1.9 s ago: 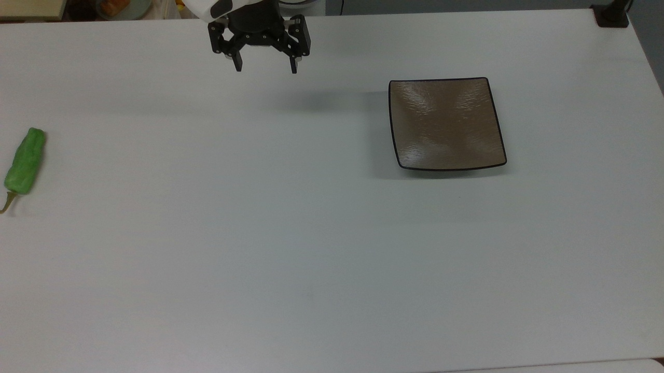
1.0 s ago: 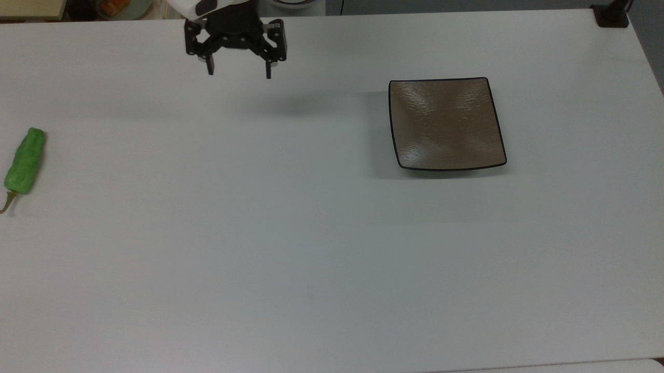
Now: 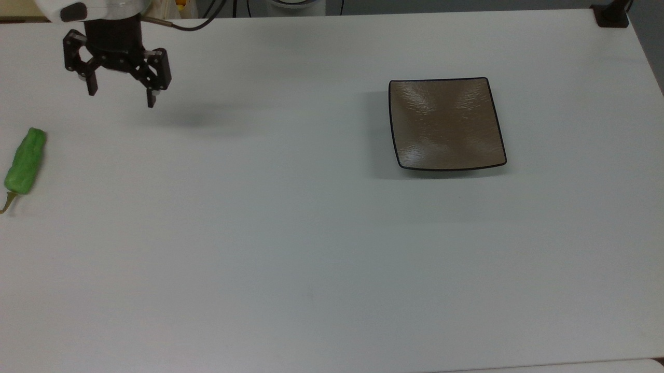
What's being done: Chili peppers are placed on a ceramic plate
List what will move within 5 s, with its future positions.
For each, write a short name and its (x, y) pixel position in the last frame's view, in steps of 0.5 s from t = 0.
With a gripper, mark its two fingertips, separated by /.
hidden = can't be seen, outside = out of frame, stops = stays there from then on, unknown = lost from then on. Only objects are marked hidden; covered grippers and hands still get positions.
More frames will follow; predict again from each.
green chili pepper: (25, 164) (25, 164) (25, 164) (25, 164) (25, 164) (25, 164) (22, 163) (22, 164) (30, 162) (57, 155) (115, 143)
gripper: (96, 94)/(150, 105) (49, 96)/(104, 110) (12, 106)/(64, 124) outside/(47, 143) outside/(34, 163) outside/(37, 171) outside/(37, 172) (11, 166)/(29, 173) (14, 169)/(33, 177) (46, 161)/(64, 167) (104, 146)/(123, 150)

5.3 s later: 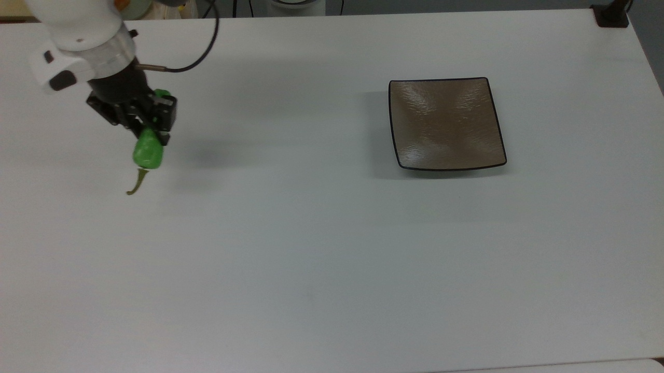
green chili pepper: (153, 135) (239, 134) (334, 129) (411, 123) (447, 123) (451, 128) stops
gripper: (143, 140)/(162, 142) (234, 139)/(254, 141) (326, 133)/(347, 133) (409, 128)/(430, 126) (438, 127)/(457, 125) (426, 128)/(472, 120) (406, 119)/(453, 113) (330, 99)/(375, 94) (270, 72)/(319, 75) (246, 58)/(296, 60) (244, 60)/(294, 59)

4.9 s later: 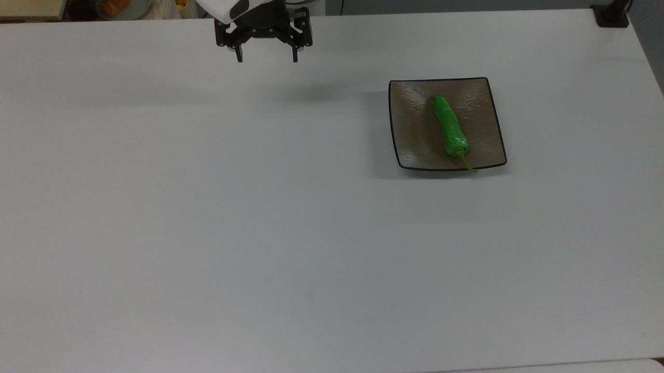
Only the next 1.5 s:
gripper: (243, 59)/(293, 59) (244, 60)/(294, 59) (243, 65)/(293, 64) (233, 73)/(283, 74)

